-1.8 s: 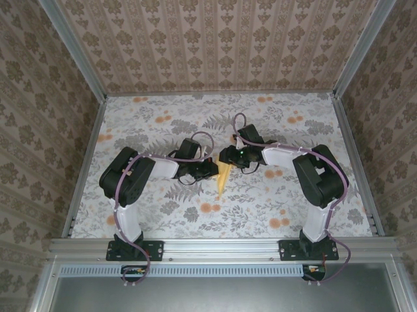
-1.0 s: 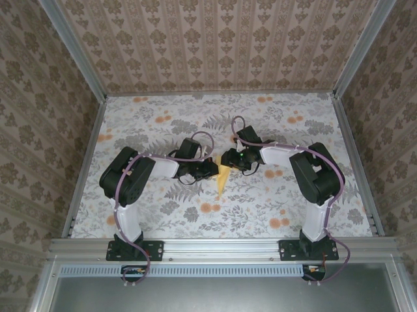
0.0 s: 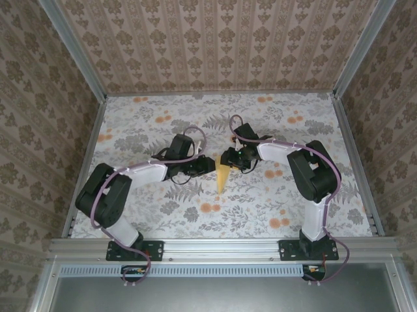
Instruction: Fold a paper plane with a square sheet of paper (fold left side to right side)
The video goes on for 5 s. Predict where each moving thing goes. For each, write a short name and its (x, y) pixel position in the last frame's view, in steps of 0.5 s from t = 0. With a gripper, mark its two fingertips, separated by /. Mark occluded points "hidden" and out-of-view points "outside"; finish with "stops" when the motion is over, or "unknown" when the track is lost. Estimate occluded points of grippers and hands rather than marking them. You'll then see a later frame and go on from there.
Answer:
robot's left gripper: (213, 170)/(216, 168) (229, 181)/(232, 180) (226, 182)/(230, 182) (224, 184)/(227, 183) (223, 184)/(226, 184) stops

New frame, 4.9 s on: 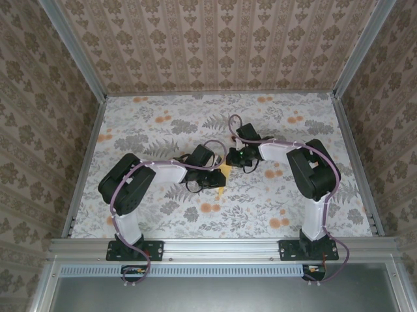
robot's left gripper: (222, 186)/(224, 185) (223, 185)/(225, 185) (223, 185)/(225, 185) (223, 185)/(225, 185) (223, 185)/(226, 184) (226, 185)/(229, 185) (224, 191)/(228, 191) (223, 193)/(227, 192) (223, 194)/(227, 193) (222, 197)/(225, 197) (222, 199)/(225, 198)
robot's right gripper: (228, 163)/(230, 163) (233, 155)/(234, 155) (239, 145)/(241, 145) (230, 159)/(231, 160) (225, 169)/(227, 169) stops

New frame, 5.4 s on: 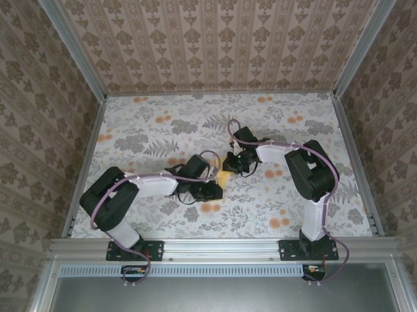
robot's left gripper: (218, 198)/(222, 198) (225, 187)/(228, 187) (225, 194)/(228, 193) (223, 197)/(227, 197) (202, 167)/(210, 165) (195, 164)/(204, 162) (192, 166)/(201, 164) (192, 165)/(201, 163) (189, 163)/(199, 161) (179, 165)/(192, 162) (178, 165)/(191, 162)
robot's right gripper: (224, 171)/(226, 171) (224, 171)/(226, 171) (224, 171)/(226, 171) (224, 168)/(226, 169) (230, 153)/(238, 154) (226, 175)/(233, 176) (227, 173)/(228, 173) (246, 180)/(252, 181) (227, 181)/(241, 178) (222, 187)/(237, 180) (227, 187)/(238, 180)

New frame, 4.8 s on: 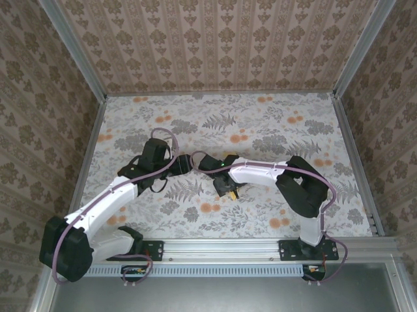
yellow paper plane: (231, 173) (233, 172) (235, 171) (238, 155) (240, 137) stops
robot's left gripper: (178, 164)/(191, 162) (178, 165)/(191, 162) (178, 165)/(191, 163) (178, 167)/(192, 164) (177, 165)/(194, 162) (176, 164)/(193, 162) (174, 161)/(191, 158) (167, 158)/(184, 154) (138, 150)/(156, 143) (124, 159)/(146, 156) (132, 149)/(153, 150)
robot's right gripper: (225, 188)/(240, 181) (231, 184)/(239, 180) (235, 185)/(239, 183) (239, 175)/(240, 175) (242, 145)/(243, 145) (240, 150)/(243, 150) (239, 151)/(244, 151) (239, 148)/(247, 147) (260, 139)/(285, 139) (289, 161)/(313, 165) (283, 146)/(305, 147)

